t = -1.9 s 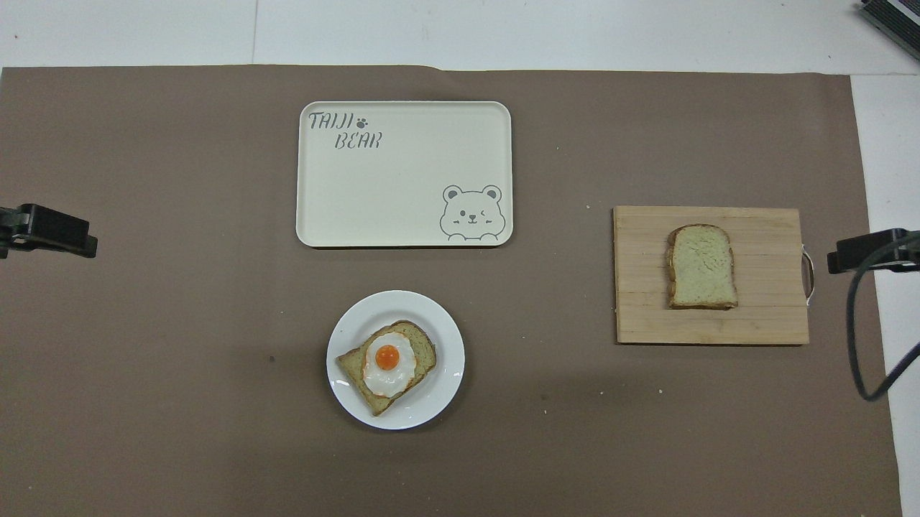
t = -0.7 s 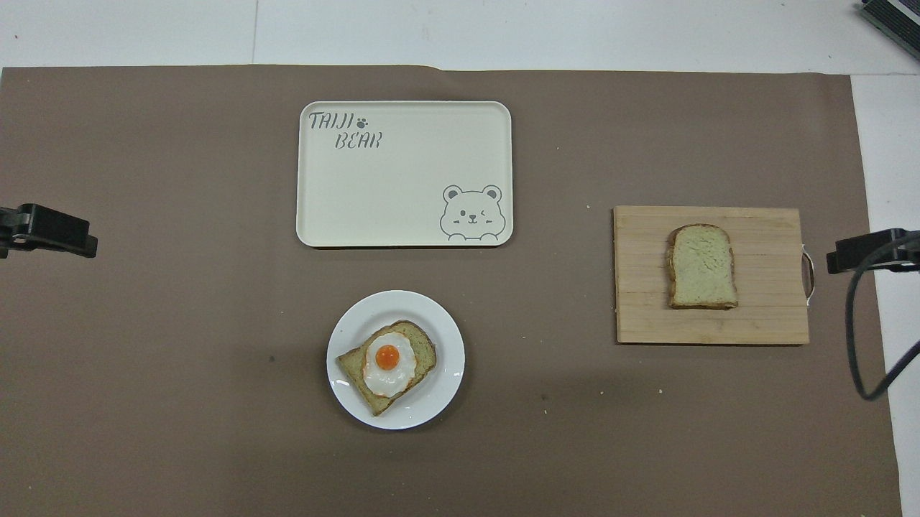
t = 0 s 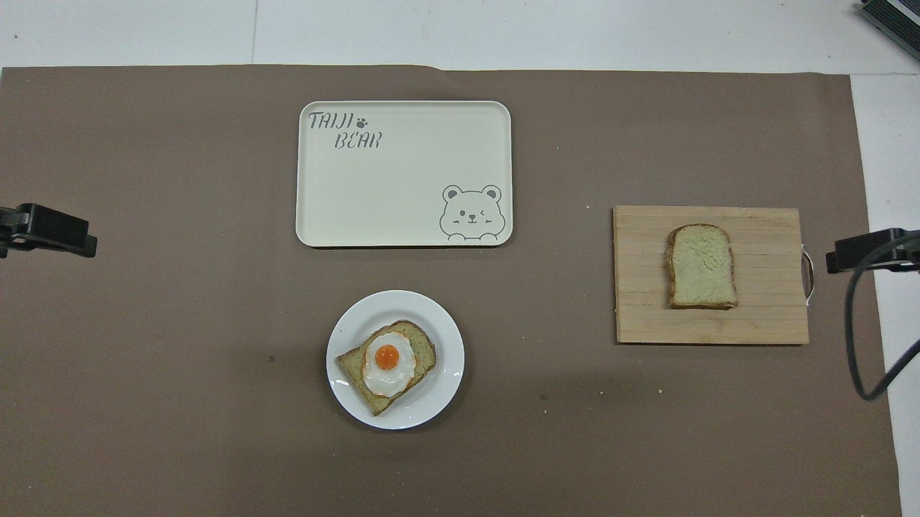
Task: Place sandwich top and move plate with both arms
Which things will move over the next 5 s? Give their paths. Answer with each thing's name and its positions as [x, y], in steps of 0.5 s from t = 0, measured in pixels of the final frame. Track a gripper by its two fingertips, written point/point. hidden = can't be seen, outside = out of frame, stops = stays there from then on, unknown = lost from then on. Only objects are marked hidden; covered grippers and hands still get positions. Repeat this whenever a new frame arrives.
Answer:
robot's right gripper: outside/[835, 263] outside/[835, 263] outside/[835, 263] [917, 265]/[832, 265] [890, 262]/[810, 263] [829, 251]/[761, 253] [791, 234]/[733, 232] [763, 228]/[711, 225] [759, 238]/[711, 235] [743, 244]/[699, 242] [739, 245]/[699, 244]

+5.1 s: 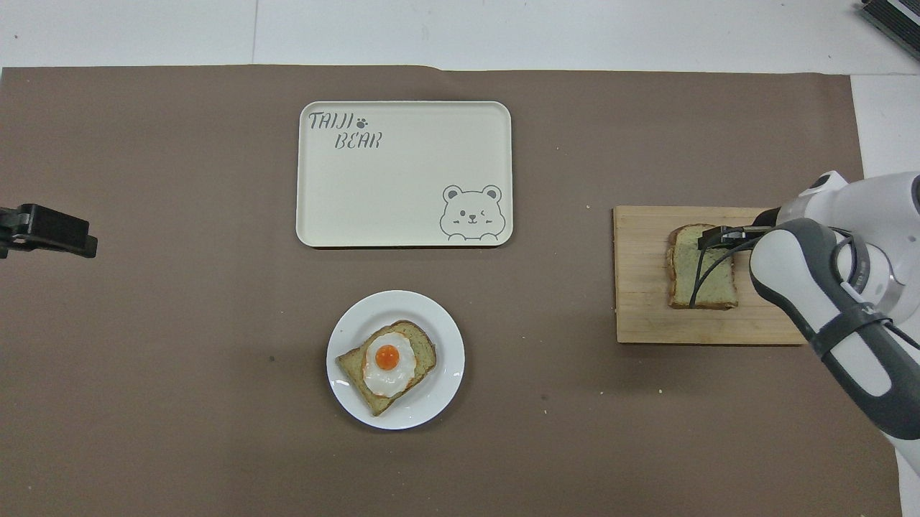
plain bread slice: [701, 267] [703, 266] [701, 265] [692, 256] [661, 264] [584, 283] [507, 304] [444, 320] [404, 345] [391, 360] [387, 354]
robot's right gripper: [735, 246]/[700, 244] [722, 244]/[717, 244] [721, 243]/[717, 243] [724, 231]/[721, 231] [686, 237]/[683, 237] [603, 257]/[599, 257] [526, 276]/[522, 276] [463, 292]/[460, 292] [426, 319]/[422, 320] [417, 331]/[413, 331] [417, 327]/[413, 327]

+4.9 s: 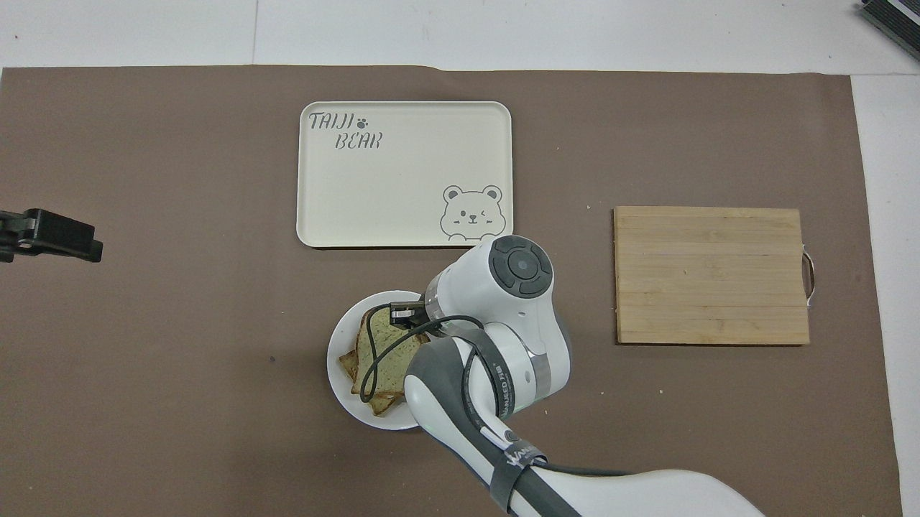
plain bread slice: [388, 355] [386, 353] [388, 352] [389, 351] [390, 350] [390, 350] [392, 352] [393, 352] [388, 342] [370, 320] [367, 276]
white round plate: [395, 359] [395, 359] [395, 359] [395, 359] [395, 359] [395, 359] [398, 359] [397, 361] [389, 355] [370, 331] [367, 288]
bread slice with fried egg: [388, 365] [388, 365] [388, 365] [388, 365] [388, 365] [388, 365] [391, 367] [389, 369] [381, 364] [363, 341] [361, 298]
robot's left gripper: [91, 250]/[8, 251] [145, 279]/[75, 282] [214, 299]/[160, 297] [290, 318]/[248, 310] [340, 334]/[310, 327] [348, 348]/[321, 341] [350, 352]/[340, 350] [347, 359]/[342, 359] [337, 354]/[333, 354] [316, 333]/[313, 333] [312, 292]/[309, 293]
robot's right gripper: [417, 327]/[414, 326] [427, 328]/[403, 327] [465, 306]/[413, 312] [532, 261]/[478, 266] [609, 249]/[549, 248] [700, 233]/[634, 228] [781, 248]/[707, 239] [864, 252]/[782, 238] [898, 259]/[812, 245] [902, 258]/[815, 249] [894, 262]/[808, 253]

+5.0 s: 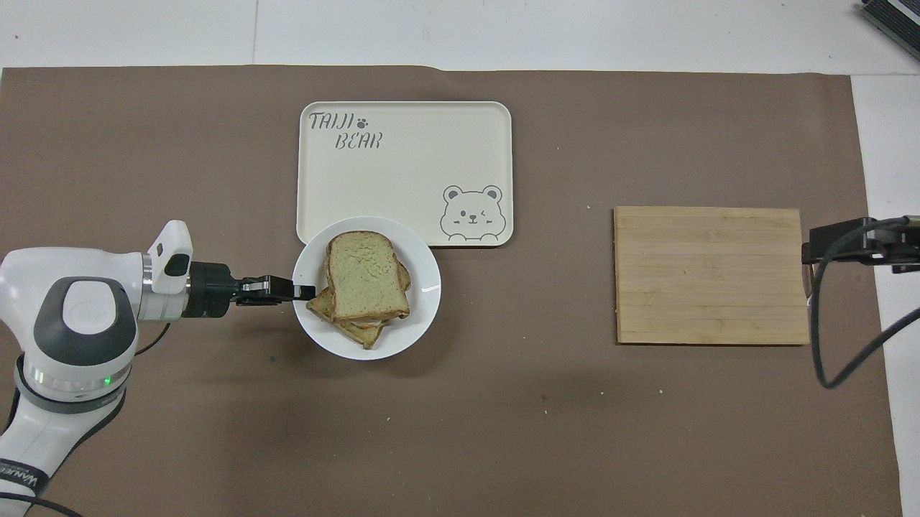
plain bread slice: [367, 276] [369, 210] [391, 153] [405, 142] [398, 159] stops
white round plate: [367, 287] [370, 224] [392, 166] [405, 155] [403, 168] stops
bread slice with fried egg: [361, 297] [364, 234] [386, 175] [400, 162] [400, 177] stops
robot's left gripper: [312, 292]/[309, 293] [312, 231]/[310, 232] [337, 175]/[335, 178] [358, 165]/[356, 167] [357, 185]/[353, 189] [322, 169]/[301, 194] [273, 178]/[239, 200] [192, 199]/[141, 212] [126, 204]/[57, 209] [78, 234]/outside [73, 246]/outside
robot's right gripper: [894, 262]/[808, 253] [895, 261]/[809, 253] [896, 261]/[810, 253] [896, 261]/[810, 253] [896, 261]/[810, 253] [896, 261]/[810, 253] [896, 261]/[810, 253] [896, 261]/[810, 253] [896, 261]/[810, 253] [919, 258]/[832, 247] outside/[836, 247]

